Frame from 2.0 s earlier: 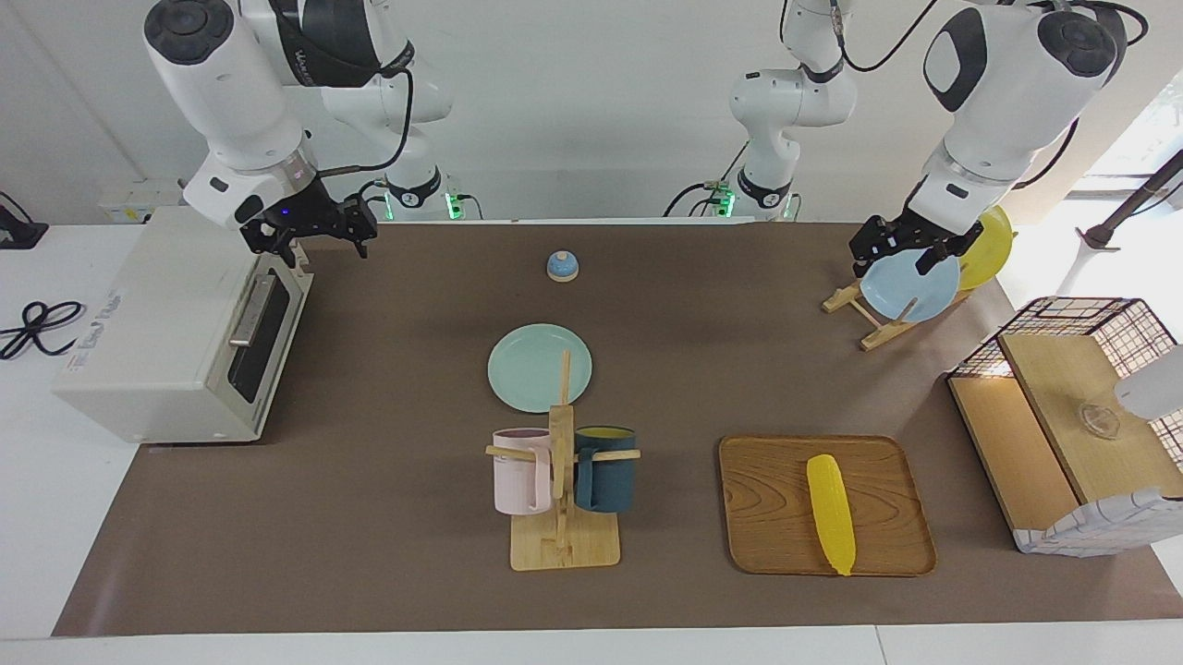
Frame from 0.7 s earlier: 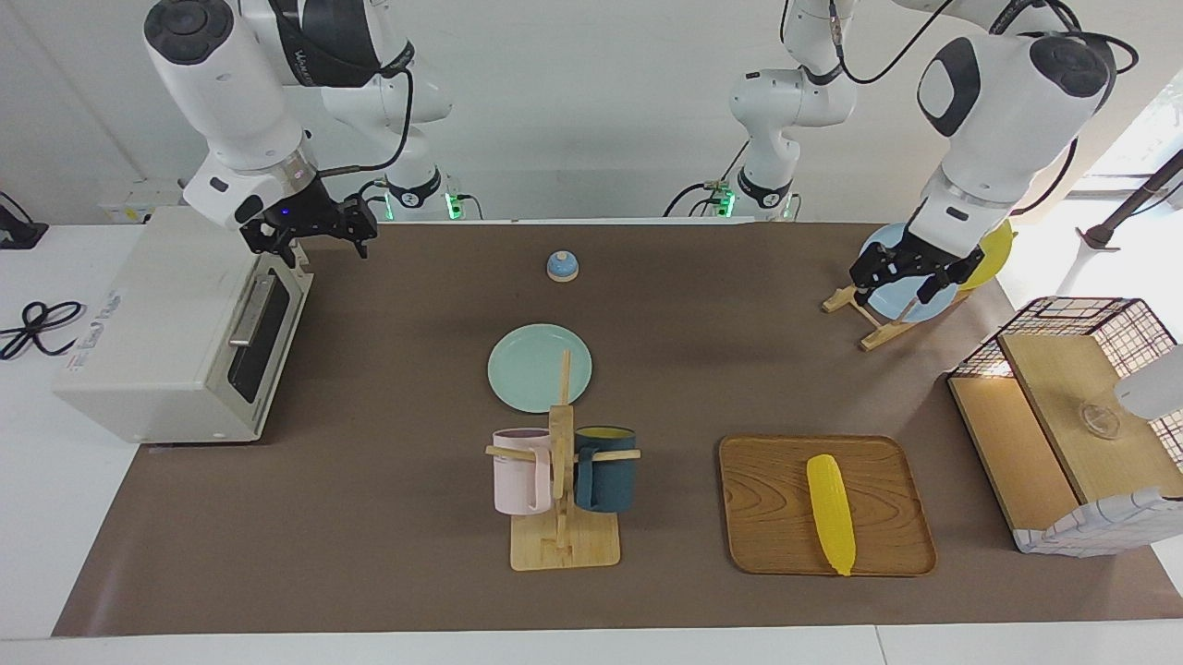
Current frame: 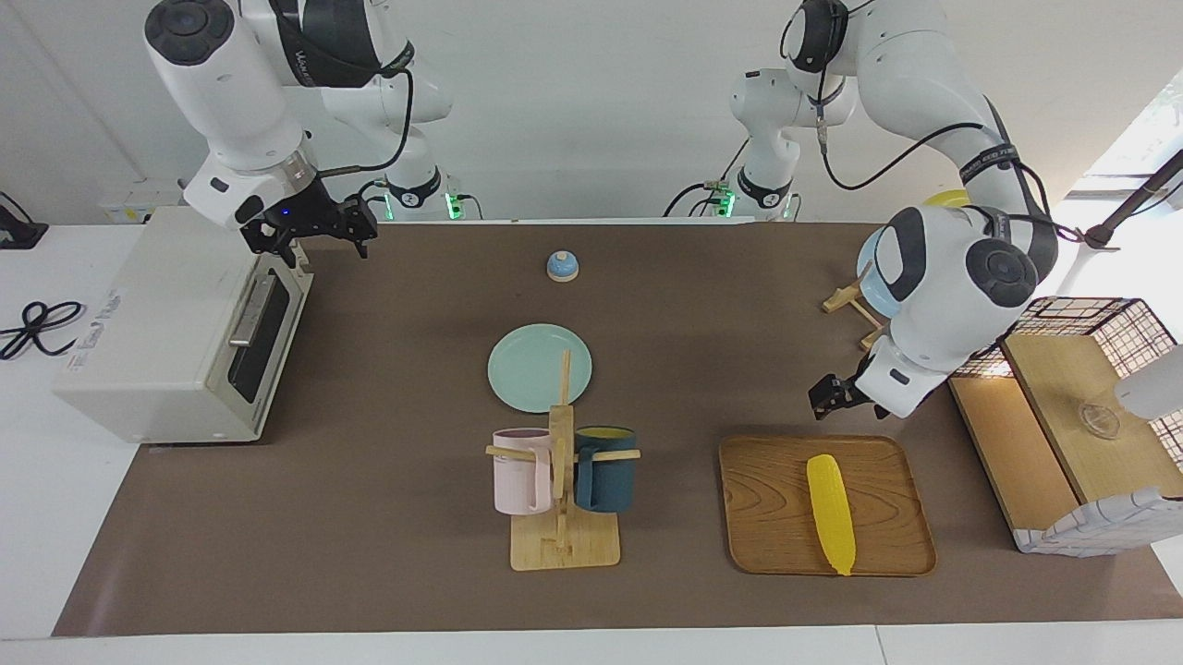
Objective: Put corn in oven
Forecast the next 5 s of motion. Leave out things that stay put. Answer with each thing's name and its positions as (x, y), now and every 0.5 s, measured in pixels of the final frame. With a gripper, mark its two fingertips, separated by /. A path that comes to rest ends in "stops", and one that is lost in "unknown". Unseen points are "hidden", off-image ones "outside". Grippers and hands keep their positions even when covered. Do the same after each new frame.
yellow corn cob: (832, 514) (832, 514) (832, 514) (832, 514) (833, 511) (821, 480) (754, 394) (675, 341) (594, 334) (550, 342) (543, 352)
oven door with glass window: (264, 340) (264, 340) (264, 340) (264, 340) (265, 340) (270, 340) (284, 343) (303, 349) (319, 361) stops
robot's left gripper: (824, 415)/(880, 413) (811, 472)/(867, 474) (805, 495)/(859, 498) (808, 501)/(860, 505) (816, 503)/(848, 506) (823, 472)/(855, 475) (769, 370)/(803, 373) (637, 320)/(668, 323) (562, 318)/(591, 321) (526, 342)/(554, 345) (525, 344)/(552, 347)
robot's right gripper: (294, 263)/(360, 254) (283, 289)/(303, 288) (257, 302)/(258, 302) (255, 304)/(255, 304) (255, 306)/(255, 306) (268, 308)/(268, 308) (306, 318)/(307, 318) (352, 344)/(352, 344) (375, 368)/(375, 368) (377, 372)/(377, 372) (350, 361)/(379, 360)

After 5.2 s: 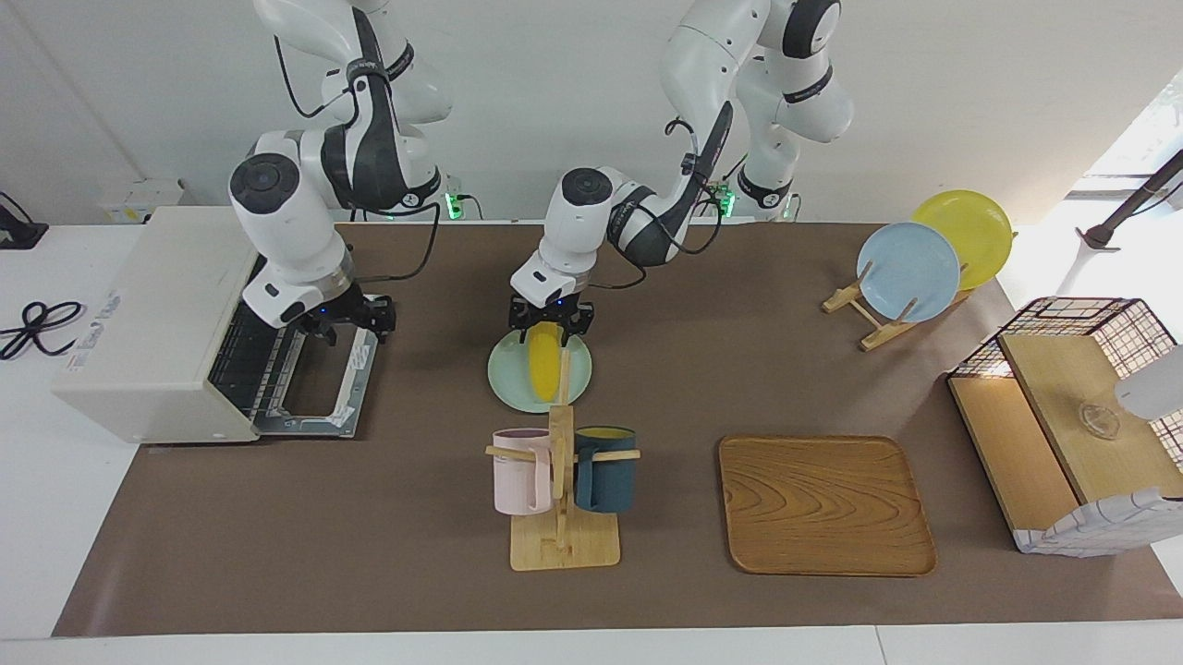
yellow corn cob: (545, 355) (547, 357) (547, 357) (547, 357) (547, 357) (522, 357) (472, 361) (395, 354) (304, 339) (251, 335) (253, 333)
light green plate: (540, 368) (540, 368) (540, 368) (540, 368) (540, 368) (521, 367) (479, 364) (401, 355) (311, 340) (258, 336) (258, 336)
robot's left gripper: (522, 344)/(559, 347) (571, 348)/(621, 349) (707, 344)/(761, 343) (843, 321)/(898, 321) (864, 280)/(923, 280) (855, 270)/(913, 271) stops
robot's right gripper: (336, 343)/(379, 341) (335, 300)/(394, 296) (501, 315)/(557, 313) (576, 364)/(603, 363) (575, 374)/(595, 373) (575, 363)/(577, 363) (538, 354)/(539, 354) (445, 354)/(447, 354) (359, 336)/(360, 336) (304, 337)/(305, 337) (303, 337)/(311, 339)

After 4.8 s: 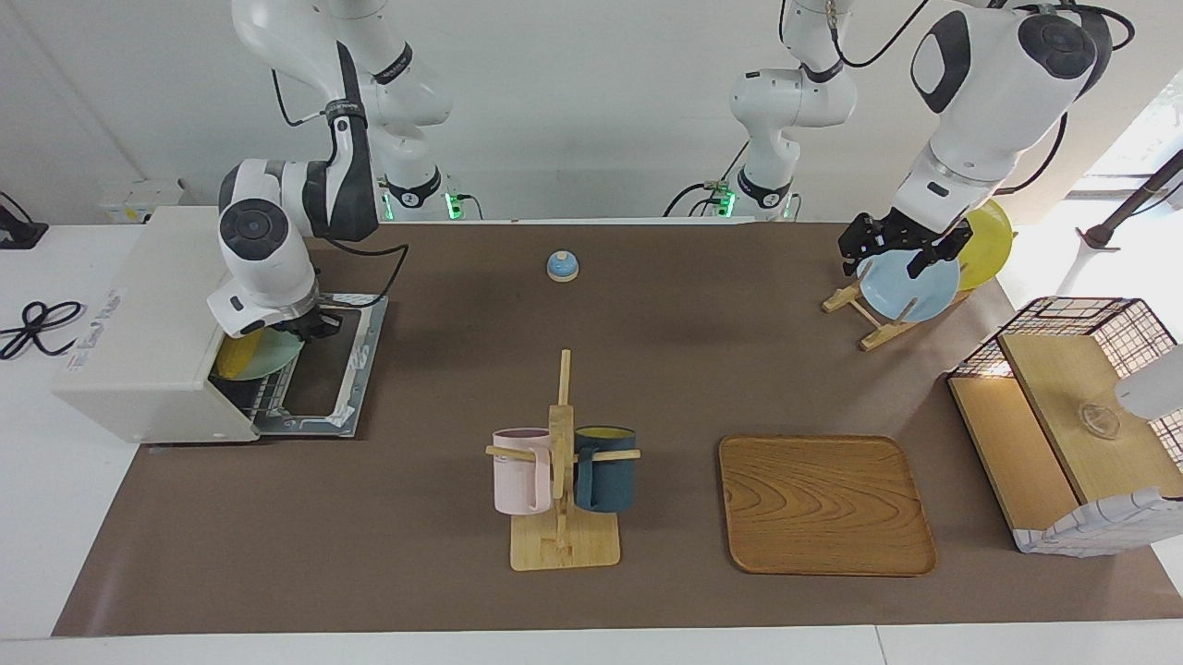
oven door with glass window: (323, 364) (323, 364) (323, 364) (323, 364) (323, 364) (322, 362) (302, 347) (272, 340) stops
robot's right gripper: (303, 338)/(306, 338) (296, 337)/(318, 341) (330, 342)/(340, 343) (406, 364)/(406, 364) (386, 372)/(387, 372) (373, 369)/(374, 369) (338, 343)/(338, 343) (269, 319)/(270, 319) (258, 306)/(259, 306) (277, 284)/(289, 284) (266, 273)/(330, 268)

